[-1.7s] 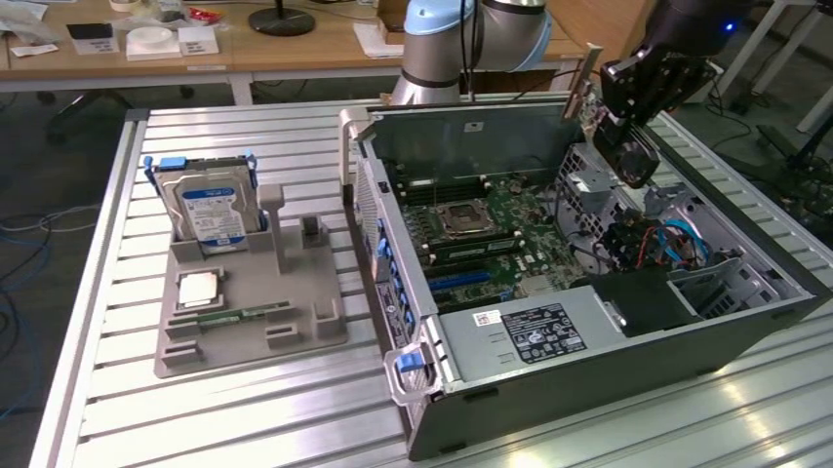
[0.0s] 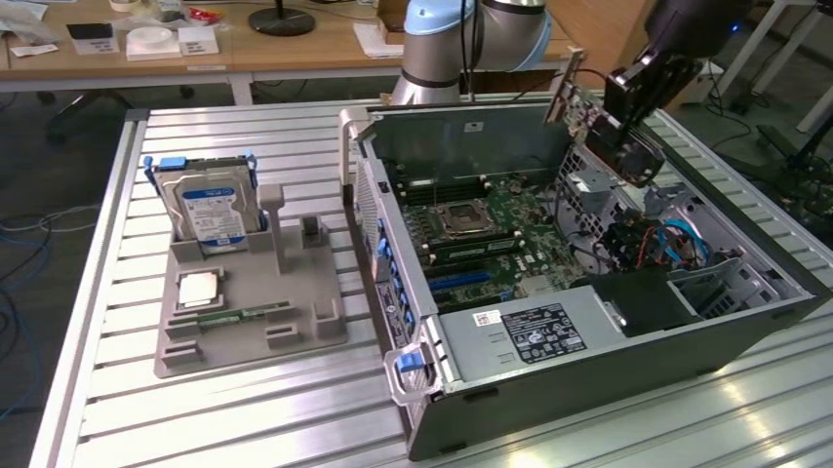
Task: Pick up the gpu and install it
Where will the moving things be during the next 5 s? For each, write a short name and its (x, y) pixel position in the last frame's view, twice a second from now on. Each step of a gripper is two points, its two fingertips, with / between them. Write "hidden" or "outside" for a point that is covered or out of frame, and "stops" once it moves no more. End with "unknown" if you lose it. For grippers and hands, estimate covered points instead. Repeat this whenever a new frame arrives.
graphics card: (607, 131) (604, 132) (602, 132) (599, 133) (597, 133) (597, 133) (595, 134) stops

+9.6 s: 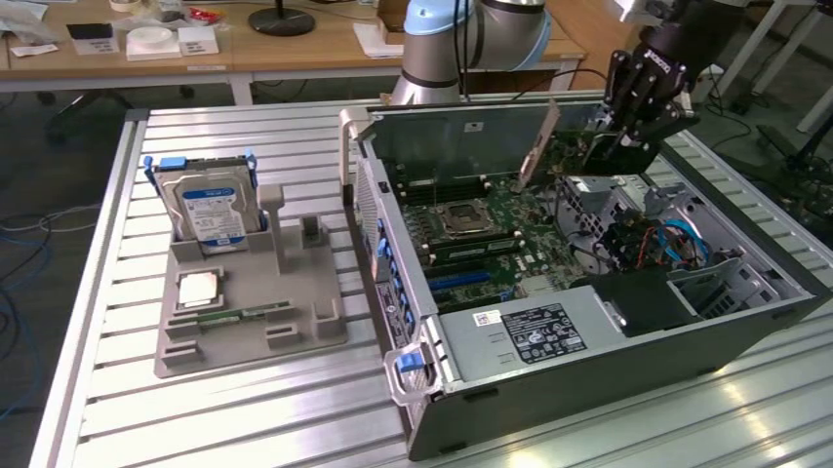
graphics card: (590, 149) (590, 151) (591, 152) (591, 152) (591, 152) (586, 153) (578, 156) (574, 157) stops
gripper: (605, 147)/(611, 156) (605, 147)/(612, 157) (605, 147)/(612, 157) (605, 147)/(612, 157) (606, 148)/(613, 157) (600, 148)/(607, 157) (594, 150)/(601, 159) (588, 151)/(595, 160) stops

